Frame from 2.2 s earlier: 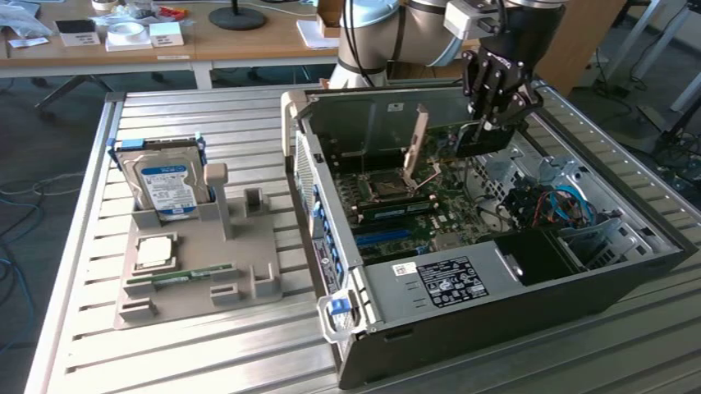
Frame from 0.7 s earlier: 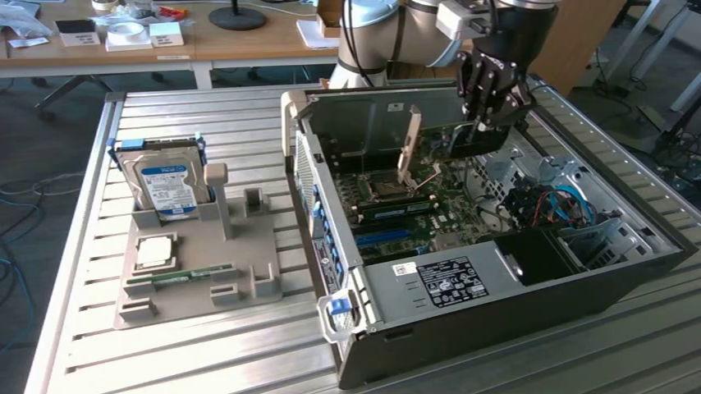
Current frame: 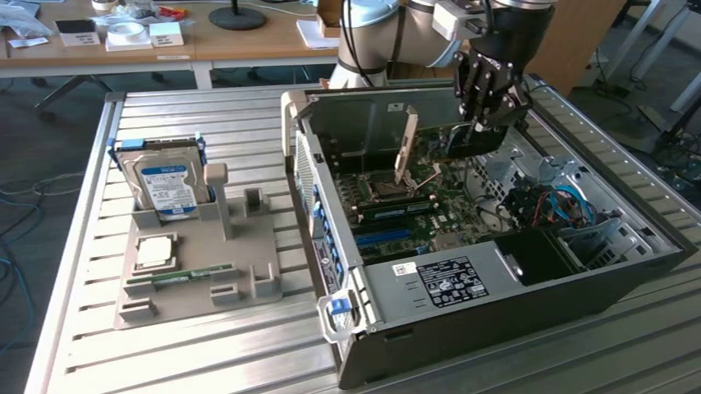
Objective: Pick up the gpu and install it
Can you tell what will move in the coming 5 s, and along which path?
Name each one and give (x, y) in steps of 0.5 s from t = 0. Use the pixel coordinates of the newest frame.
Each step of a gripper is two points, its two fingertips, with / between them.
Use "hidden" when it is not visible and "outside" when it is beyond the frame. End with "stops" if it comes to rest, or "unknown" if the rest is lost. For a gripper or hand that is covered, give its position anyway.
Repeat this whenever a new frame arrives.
graphics card with metal bracket: (450, 142) (447, 145) (445, 146) (445, 148) (444, 150) (442, 152) (441, 154) stops
gripper: (465, 134)/(471, 141) (462, 137)/(469, 144) (460, 140)/(466, 147) (460, 140)/(466, 147) (459, 142)/(465, 150) (457, 145)/(463, 152) stops

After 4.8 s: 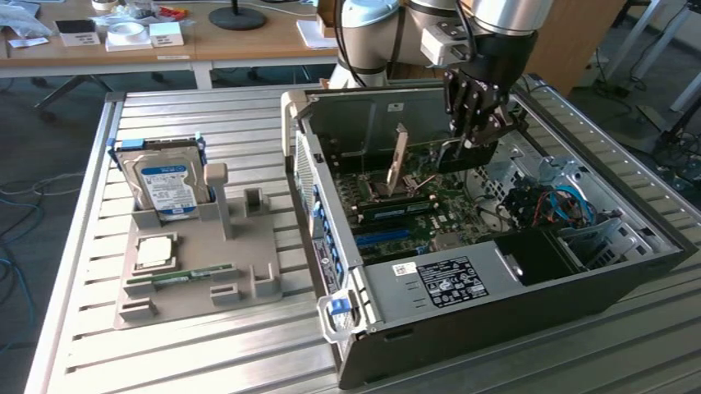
graphics card with metal bracket: (439, 158) (439, 158) (439, 158) (439, 159) (436, 162) (436, 164) (435, 166) (434, 169) (433, 171) stops
gripper: (455, 149)/(461, 156) (455, 149)/(461, 156) (455, 149)/(461, 157) (455, 150)/(461, 158) (453, 153)/(459, 161) (452, 156)/(458, 163) (452, 157)/(457, 164) (450, 160)/(456, 168) stops

